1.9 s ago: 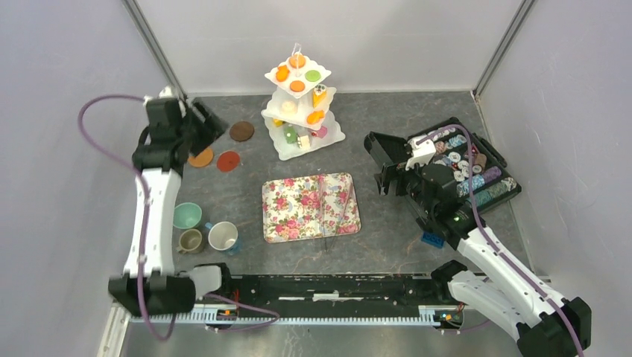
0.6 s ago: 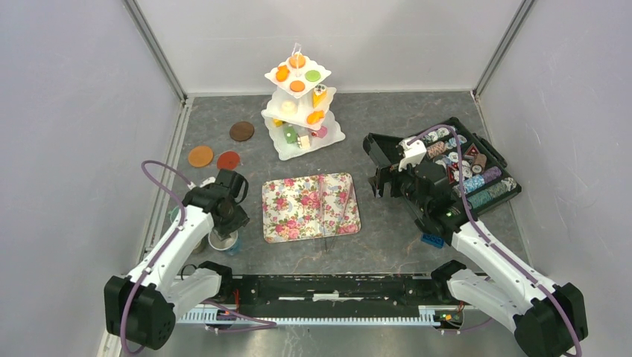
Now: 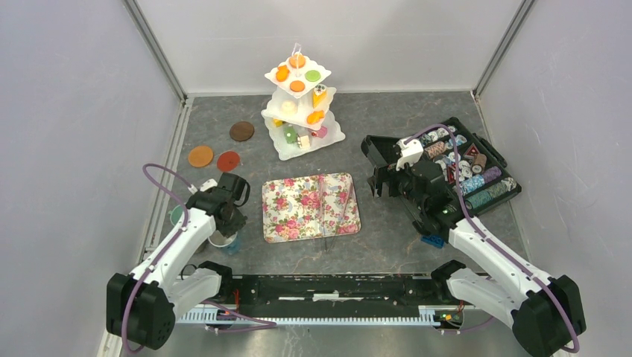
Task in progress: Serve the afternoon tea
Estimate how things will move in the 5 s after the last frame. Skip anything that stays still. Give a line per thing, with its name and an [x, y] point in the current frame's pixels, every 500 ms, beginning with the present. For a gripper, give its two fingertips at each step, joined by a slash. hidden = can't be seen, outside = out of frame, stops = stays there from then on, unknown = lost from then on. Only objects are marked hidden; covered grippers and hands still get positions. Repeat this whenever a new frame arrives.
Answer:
blue mug with white interior: [224, 238] [227, 204] [231, 145] [235, 113] [237, 118] stops
robot's left gripper: [234, 231]/[238, 228] [239, 201]/[241, 200] [239, 126]/[240, 125] [241, 107]/[242, 106] [244, 112]/[246, 111] [245, 113]/[246, 112] [244, 113]/[246, 112] [243, 114]/[244, 113] [245, 116]/[247, 115] [238, 119]/[251, 111] [202, 117]/[218, 103]
robot's right gripper: [368, 178]/[394, 170] [368, 178]/[394, 169] [370, 177]/[396, 169] [375, 178]/[402, 171] stops

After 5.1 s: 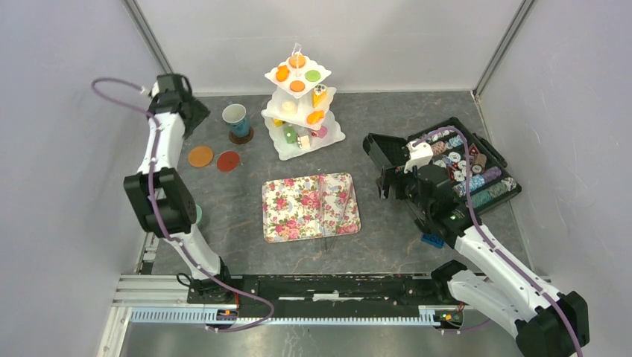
mint green cup: [187, 216] [187, 216] [187, 216] [187, 216] hidden hidden [187, 216] [189, 216] [191, 213] [203, 195] [230, 157]
red round coaster: [228, 161] [228, 161] [230, 160] [239, 157] [244, 155] stops
robot's left gripper: [195, 131]/[208, 117] [213, 165]/[219, 157] [216, 164]/[222, 156] [229, 159]/[234, 152] [235, 155]/[241, 146] [207, 158]/[221, 142] [185, 203]/[199, 180] [193, 212]/[203, 193] [197, 210]/[201, 203] [210, 191]/[210, 191] [243, 145]/[243, 145]

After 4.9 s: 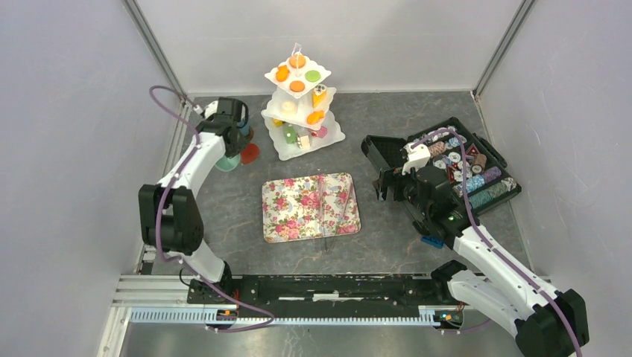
mint green cup: [226, 160] [241, 148] stops
orange round coaster: hidden hidden hidden hidden hidden hidden [200, 157] [201, 157] [214, 169] [239, 171] [254, 173]
robot's left gripper: [237, 151]/[237, 151] [252, 144]/[252, 144] [252, 145]/[252, 145] [255, 148]/[255, 148] [252, 149]/[257, 149] [224, 139]/[249, 136] [197, 152]/[203, 146] [206, 155]/[207, 154] [223, 169]/[223, 169] [257, 174]/[257, 173] [262, 173]/[264, 170]

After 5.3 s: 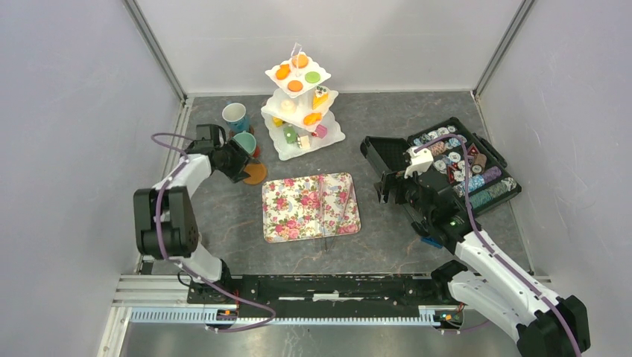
small olive-beige cup: hidden [191, 241] [192, 240] [193, 239] [199, 230] [231, 188] [245, 171] stops
robot's left gripper: [250, 174]/[259, 163] [193, 211]/[206, 185] [192, 239]/[199, 213] [196, 234]/[198, 224] [203, 224]/[203, 224] [242, 175]/[242, 175] [256, 166]/[257, 166] [256, 165]/[256, 165] [256, 167]/[259, 165] [250, 164]/[265, 155] [245, 126]/[271, 118]
robot's right gripper: [375, 183]/[402, 177] [372, 185]/[398, 177] [371, 184]/[397, 177] [371, 184]/[397, 177] [371, 184]/[397, 177] [371, 183]/[397, 176] [374, 183]/[400, 177] [376, 184]/[403, 178] [377, 185]/[403, 179] [382, 181]/[409, 174] [410, 144]/[446, 136]

